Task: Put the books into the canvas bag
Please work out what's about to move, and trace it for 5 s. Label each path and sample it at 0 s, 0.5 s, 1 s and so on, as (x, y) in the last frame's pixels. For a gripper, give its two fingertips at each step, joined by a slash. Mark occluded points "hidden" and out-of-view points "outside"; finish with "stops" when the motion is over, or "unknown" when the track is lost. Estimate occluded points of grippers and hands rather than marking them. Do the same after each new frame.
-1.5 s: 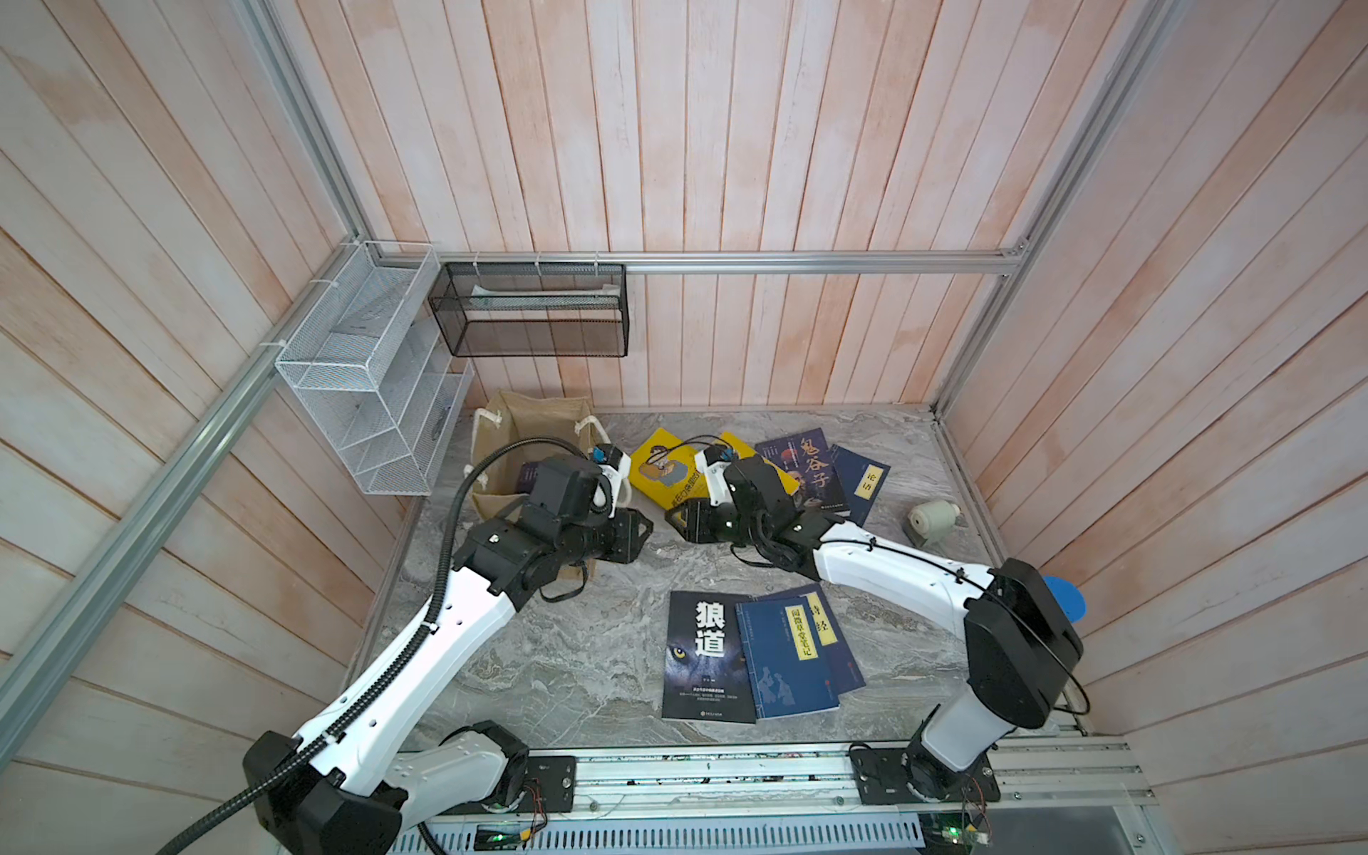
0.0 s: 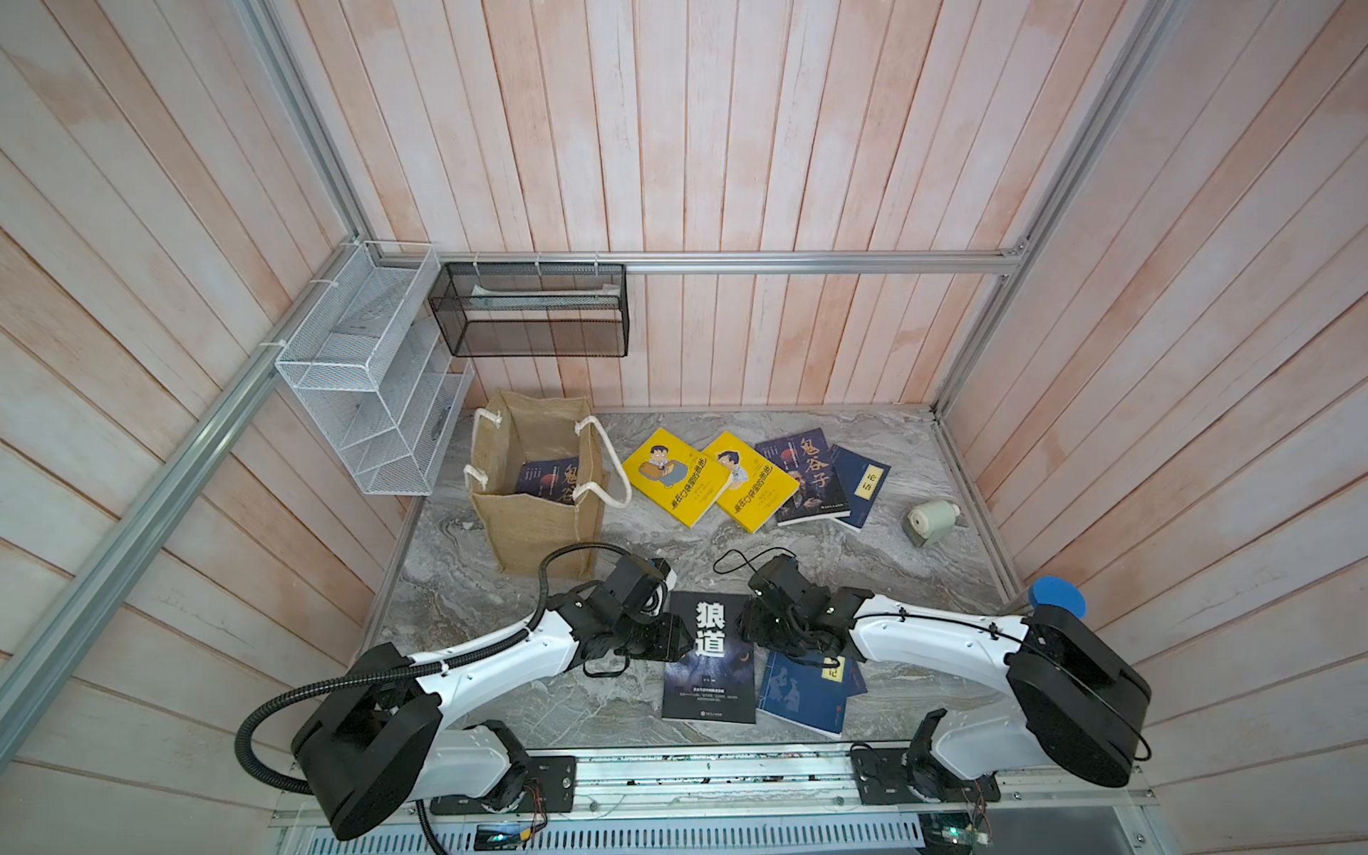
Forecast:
black book with white title: (710, 656) (701, 657) (693, 657) (692, 656) (693, 656) (700, 639) (701, 613) (686, 613) stops
robot's left gripper: (671, 643)/(692, 645) (671, 644)/(692, 644) (656, 624)/(679, 622) (642, 631)/(666, 625) (626, 654)/(652, 648) (647, 639)/(671, 633) (670, 560)/(691, 555) (657, 585)/(679, 581) (645, 594)/(670, 589) (638, 624)/(663, 617) (657, 614)/(672, 607)
robot's right gripper: (738, 624)/(765, 633) (722, 625)/(733, 627) (709, 613)/(716, 615) (712, 613)/(718, 614) (716, 612)/(721, 613) (719, 609)/(723, 610) (738, 563)/(744, 565) (715, 598)/(727, 601) stops

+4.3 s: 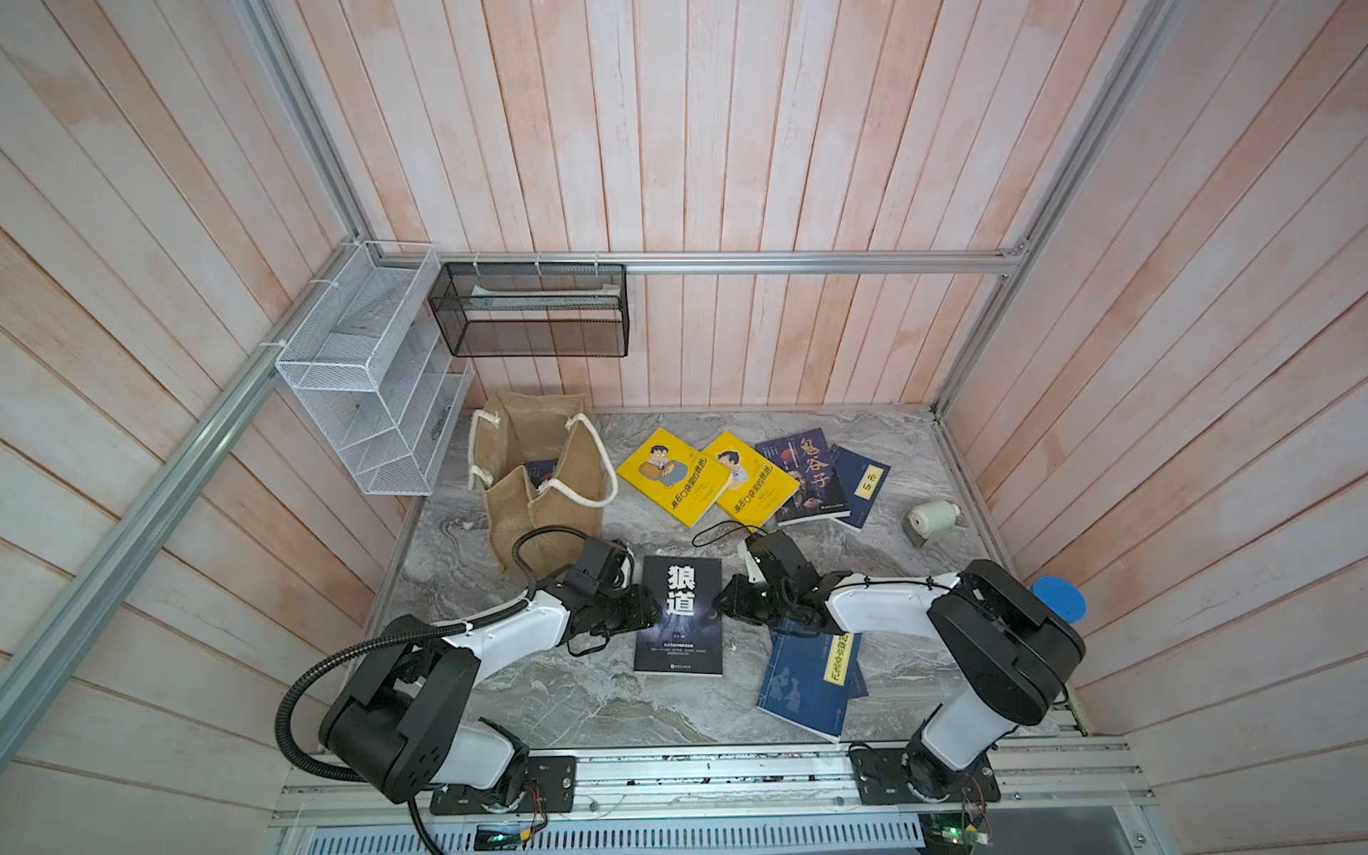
black book with white title: (680, 613) (686, 616) (695, 605) (699, 605) (653, 485) (580, 405) (545, 399) (547, 422) (549, 445) (547, 461) (547, 472)
robot's left gripper: (636, 617)/(661, 611) (647, 628)/(666, 621) (666, 606)/(680, 599) (678, 607)/(682, 605) (655, 513)/(661, 513) (542, 402)/(550, 402) (534, 439)/(541, 439) (528, 455)/(536, 456) (547, 453)/(554, 454) (553, 468)/(559, 468) (543, 460)/(558, 459)
robot's right gripper: (715, 604)/(722, 606) (717, 603)/(724, 606) (720, 599)/(727, 601) (725, 601)/(732, 604) (717, 540)/(734, 546) (645, 466)/(663, 470) (587, 432)/(605, 436) (572, 451)/(579, 453) (588, 453)/(588, 453) stops

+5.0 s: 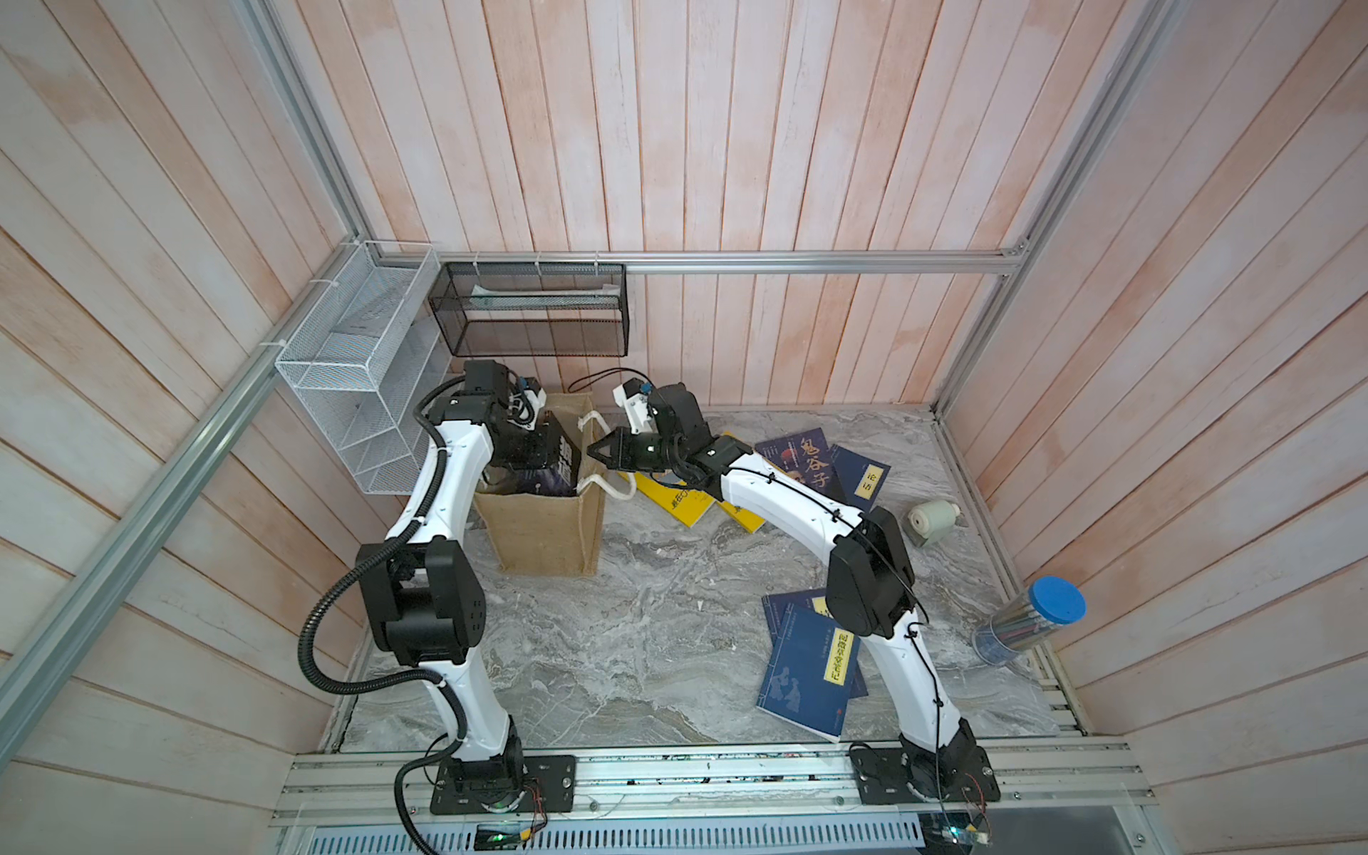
blue book with yellow label: (808, 671) (808, 671) (808, 671) (808, 671) (808, 671) (808, 671) (808, 671) (808, 671) (808, 671) (807, 664) (761, 609)
robot's left gripper: (543, 458)/(558, 458) (511, 430)/(533, 430) (533, 428)/(555, 427) (653, 488)/(674, 492) (731, 597)/(753, 602) (763, 647)/(786, 649) (766, 653)/(788, 655) (760, 648)/(779, 649) (773, 666)/(790, 664) (773, 663)/(776, 662) (728, 612)/(731, 612)
robot's right gripper: (588, 451)/(588, 451) (587, 451)/(587, 451) (587, 445)/(593, 446) (661, 482)/(672, 484) (779, 587)/(799, 595) (817, 633)/(842, 648) (826, 654)/(849, 672) (806, 639)/(826, 658) (791, 628)/(807, 643) (776, 618)/(795, 630) (769, 602)/(792, 611)

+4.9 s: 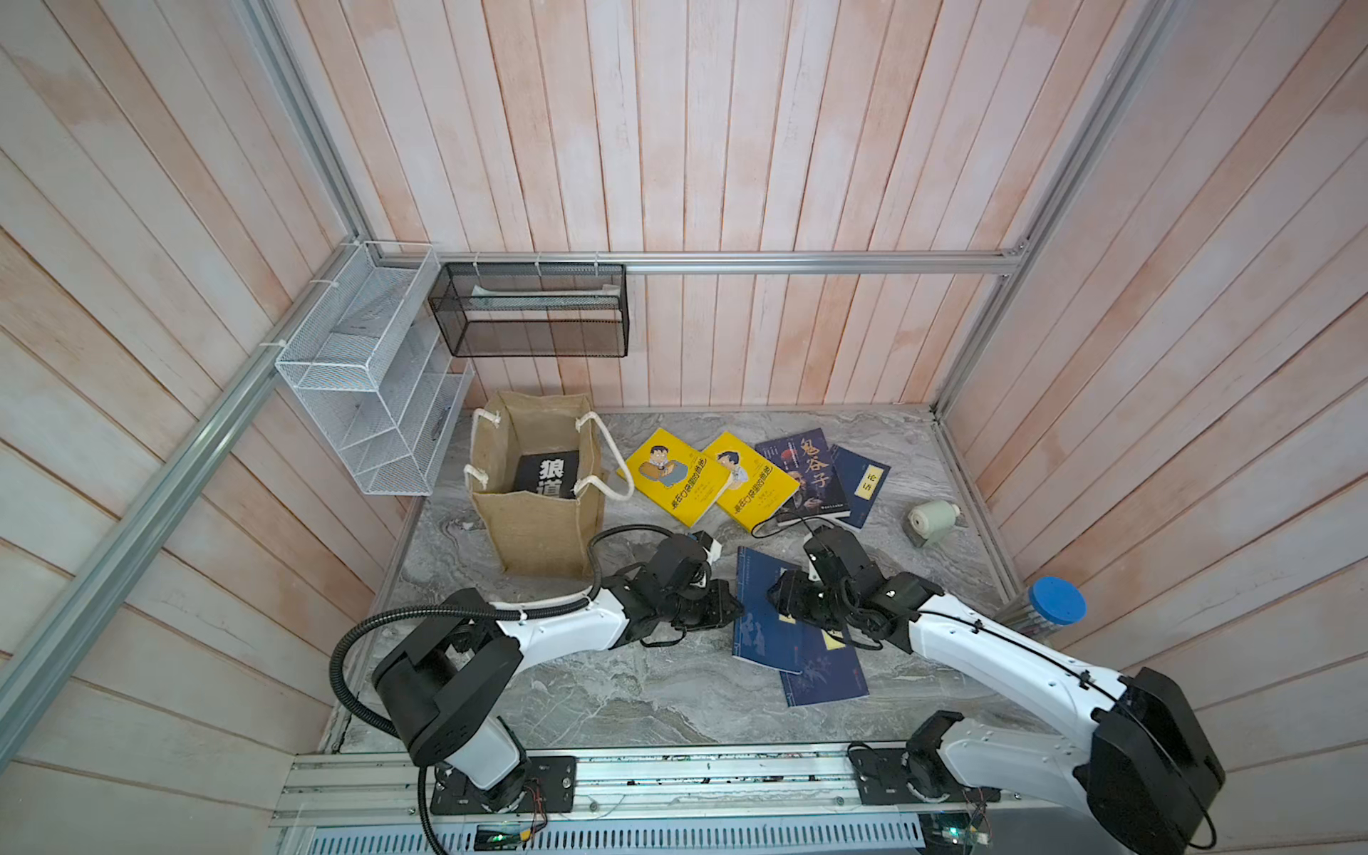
blue book with yellow label: (769, 609) (737, 607) (731, 601) (729, 593) (708, 521) (637, 414) (545, 358) (535, 380) (535, 423) (545, 451) (546, 465)
robot's left gripper: (741, 612)/(744, 612) (708, 614)/(711, 613) (702, 606)/(705, 606) (710, 601)/(714, 599) (697, 540)/(701, 540) (627, 417)/(632, 417) (529, 382)/(535, 382) (520, 397)/(525, 396) (515, 436)/(520, 436) (537, 466)/(541, 466) (558, 477)/(562, 477)
robot's right gripper: (769, 594)/(792, 603) (773, 626)/(796, 637) (749, 611)/(764, 621) (750, 614)/(762, 622) (747, 574)/(763, 582) (701, 493)/(718, 499) (644, 443)/(662, 447) (596, 412)/(616, 416) (577, 454)/(585, 455) stops

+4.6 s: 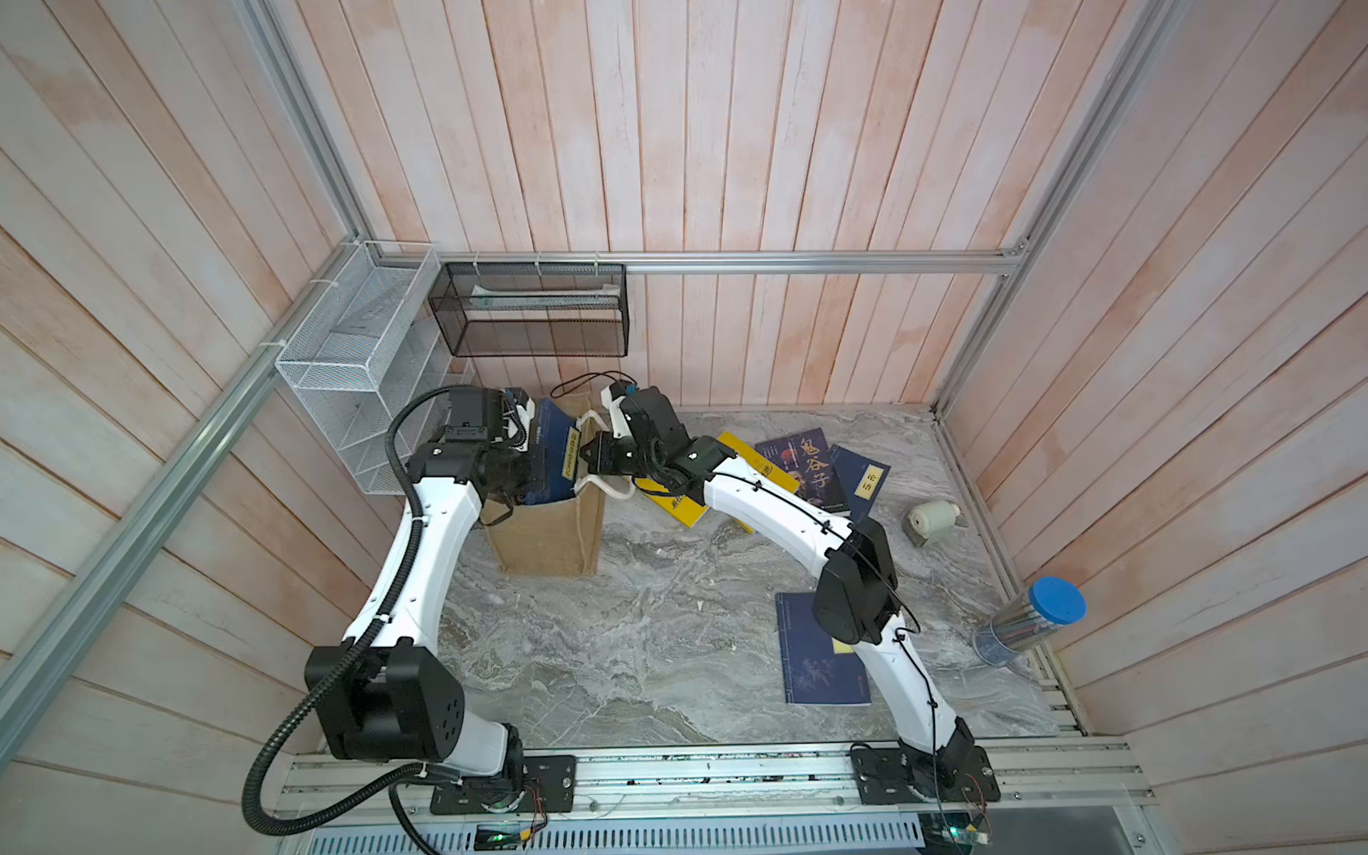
blue book with yellow label: (547, 455) (546, 467) (545, 478) stops
indigo book with yellow label: (821, 646) (821, 646) (821, 646) (821, 646) (821, 646) (821, 646) (821, 646) (802, 651) (772, 663) (752, 656) (738, 640)
robot's left gripper: (540, 468)/(544, 468) (558, 480)/(562, 480) (531, 471)/(549, 470) (517, 453)/(539, 451) (557, 438)/(579, 437) (670, 526)/(690, 528) (747, 596)/(767, 597) (747, 615)/(767, 615) (702, 660)/(722, 656) (711, 659)/(729, 652) (722, 600)/(741, 594)
robot's right gripper: (580, 451)/(581, 451) (579, 451)/(579, 451) (580, 450)/(580, 450) (575, 446)/(584, 447) (594, 431)/(611, 432) (735, 492)/(755, 496) (832, 586)/(857, 599) (827, 616)/(849, 629) (777, 623)/(795, 633) (778, 634)/(783, 637) (766, 621)/(771, 623)

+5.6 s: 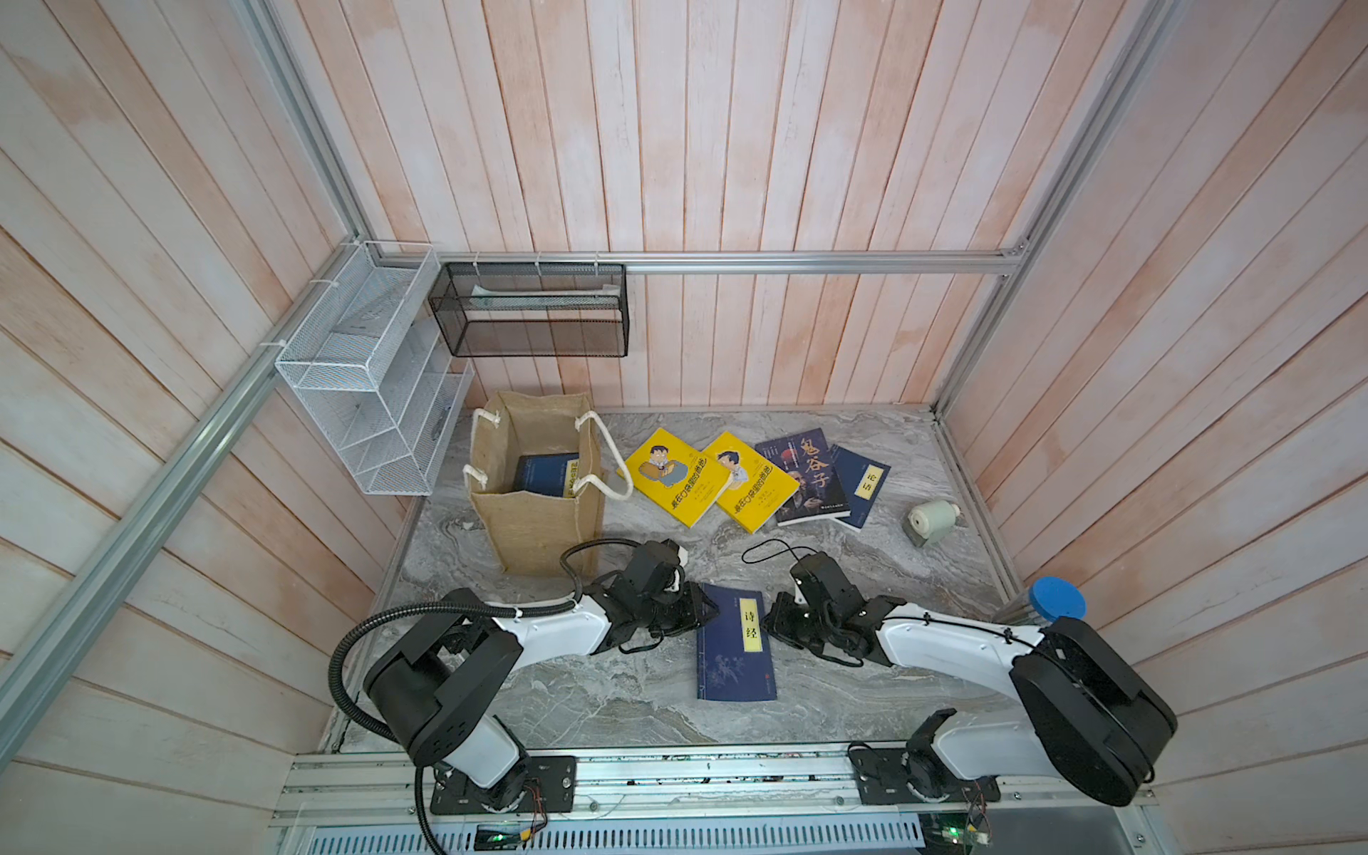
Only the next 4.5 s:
indigo book with yellow label: (735, 641) (735, 633) (726, 580) (718, 534) (716, 530) (714, 530) (717, 501) (708, 492) (698, 489) (692, 487)
robot's left gripper: (706, 616)/(719, 611) (716, 603)/(719, 602) (679, 524)/(682, 525) (693, 504)/(695, 505) (692, 500)/(693, 501) (687, 496)/(689, 497) (667, 510)/(676, 513) (663, 514)/(674, 514) (660, 503)/(669, 503) (634, 473)/(637, 473)
robot's right gripper: (762, 623)/(766, 625) (765, 601)/(778, 607) (777, 540)/(797, 538) (753, 529)/(770, 522) (734, 540)/(741, 533) (744, 533)/(745, 533) (745, 503)/(746, 503) (732, 501)/(733, 501) (725, 505)/(725, 504) (709, 490)/(714, 490)

